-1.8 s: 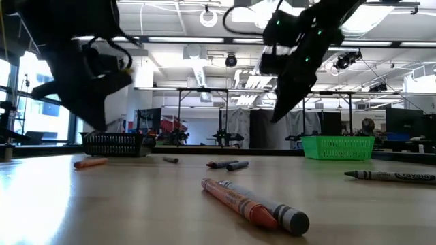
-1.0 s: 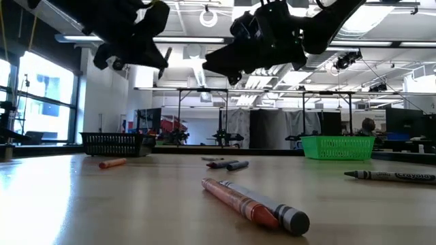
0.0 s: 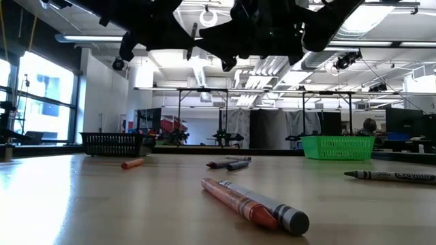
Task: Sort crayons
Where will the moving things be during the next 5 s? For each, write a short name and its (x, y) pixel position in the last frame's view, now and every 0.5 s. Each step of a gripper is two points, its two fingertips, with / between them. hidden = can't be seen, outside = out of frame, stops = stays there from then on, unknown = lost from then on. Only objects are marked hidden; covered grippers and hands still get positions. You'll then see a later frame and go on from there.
gray-wrapped dark crayon: (192, 42) (194, 38) (196, 36) (196, 36) (215, 58) (265, 102) (322, 117) (330, 130) hidden hidden hidden
gray-wrapped dark crayon: (238, 159) (242, 158) (246, 158) stops
robot's left gripper: (193, 44)/(193, 44) (196, 40)/(196, 40) (198, 40)/(198, 40) (198, 39)/(198, 39) (197, 38)/(203, 33) (196, 43)/(204, 35) (191, 53)/(199, 47) stops
robot's right gripper: (200, 34)/(196, 42) (197, 32)/(195, 40) (195, 19)/(192, 27) (191, 27)/(191, 28) (194, 47)/(194, 47) (268, 104)/(268, 104) (317, 118)/(317, 118) (320, 127)/(321, 127) (302, 120)/(306, 122) (270, 115)/(273, 118) (258, 138)/(262, 140)

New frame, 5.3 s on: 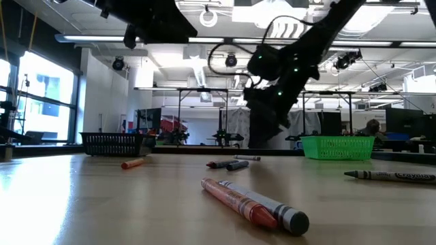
gray-wrapped dark crayon: (247, 158) (246, 158) (245, 158) (251, 136) (257, 114) (296, 113) (328, 126) (329, 132) hidden hidden hidden
robot's left gripper: (189, 39)/(196, 34) (183, 35)/(189, 31) (183, 36)/(189, 32) (182, 37)/(189, 33) (177, 48)/(184, 44) (173, 47)/(179, 42) (173, 45)/(180, 40) (174, 45)/(180, 40) (174, 45)/(180, 40) (174, 45)/(181, 40) (173, 99)/(181, 91)
robot's right gripper: (250, 146)/(254, 147) (244, 159)/(248, 158) (246, 159)/(247, 159) (248, 154)/(249, 154) (255, 117)/(255, 117) (293, 114)/(293, 114) (326, 125)/(326, 125) (330, 128)/(331, 128) (321, 121)/(325, 122) (310, 104)/(311, 108) (308, 95)/(308, 99)

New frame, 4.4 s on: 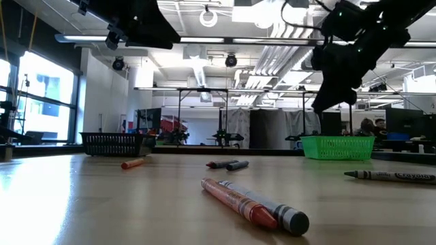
orange crayon: (133, 163) (133, 163) (133, 163) (133, 163) (139, 164) (141, 164) (148, 138) (151, 113) (145, 101) (110, 126) (111, 128)
robot's left gripper: (174, 45)/(180, 40) (173, 84)/(181, 76) (158, 140)/(168, 134) (139, 122)/(150, 119) (134, 165)/(145, 166) (122, 174)/(126, 175) (136, 154)/(136, 154) (151, 104)/(151, 104) (141, 103)/(141, 103) (106, 126)/(106, 126) (106, 128)/(108, 129)
robot's right gripper: (314, 108)/(315, 112) (307, 96)/(308, 100) (308, 97)/(308, 100) (308, 98)/(308, 101) (307, 99)/(307, 102) (308, 100)/(307, 102) (308, 100)/(308, 102) (308, 99)/(307, 102) (307, 98)/(306, 101) (303, 95)/(303, 98) (302, 94)/(301, 96)

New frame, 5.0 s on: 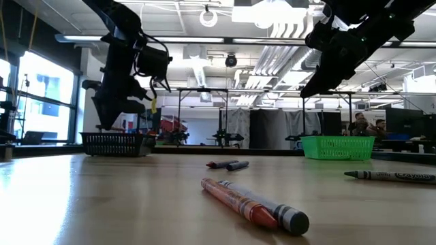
dark blue-gray crayon: (238, 165) (238, 165) (238, 165) (238, 165) (238, 165) (238, 165) (238, 165) (238, 165) (233, 165) (229, 165) (228, 165)
robot's left gripper: (106, 128)/(108, 129) (119, 128)/(123, 130) (194, 103)/(198, 100) (236, 104)/(241, 98) (252, 126)/(258, 123) (240, 142)/(246, 142) (246, 139)/(252, 139) (249, 139)/(255, 138) (243, 160)/(249, 161) (243, 160)/(250, 160) (242, 149)/(248, 151)
robot's right gripper: (302, 94)/(301, 96) (302, 94)/(301, 96) (302, 94)/(301, 96) (299, 91)/(299, 94) (302, 96)/(301, 99) (304, 109)/(304, 111) (305, 113)/(306, 113) stops

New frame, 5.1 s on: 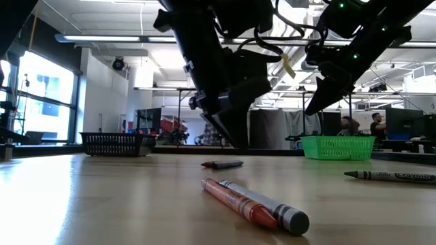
dark blue-gray crayon: (228, 165) (232, 165) (236, 165) (237, 165) (236, 165) (239, 165) (240, 166) (240, 166) (240, 166) (241, 166) (245, 167)
dark blue-gray crayon: (221, 164) (226, 164) (230, 164) stops
robot's left gripper: (239, 146)/(245, 148) (224, 153)/(230, 155) (222, 168)/(227, 171) (221, 165)/(226, 167) (224, 160)/(230, 161) (224, 160)/(229, 162) (226, 159)/(230, 161) (231, 157)/(236, 159) (231, 157)/(236, 159) (227, 166)/(231, 168) (227, 169)/(227, 169)

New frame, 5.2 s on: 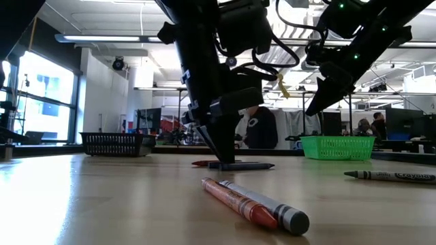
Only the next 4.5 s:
dark blue-gray crayon: (234, 165) (240, 136) (92, 54) hidden hidden hidden hidden hidden hidden hidden
robot's left gripper: (225, 170)/(225, 170) (226, 135)/(226, 135) (63, 43)/(63, 43) outside outside outside outside outside (159, 98)/(163, 97) (245, 130)/(249, 131)
robot's right gripper: (307, 114)/(308, 115) (307, 115)/(308, 115) (306, 114)/(307, 114) (304, 112)/(305, 112) (301, 110)/(303, 110) (299, 108)/(301, 109) (299, 108)/(300, 108) (299, 108)/(300, 108) (300, 108)/(301, 109) (307, 114)/(308, 115)

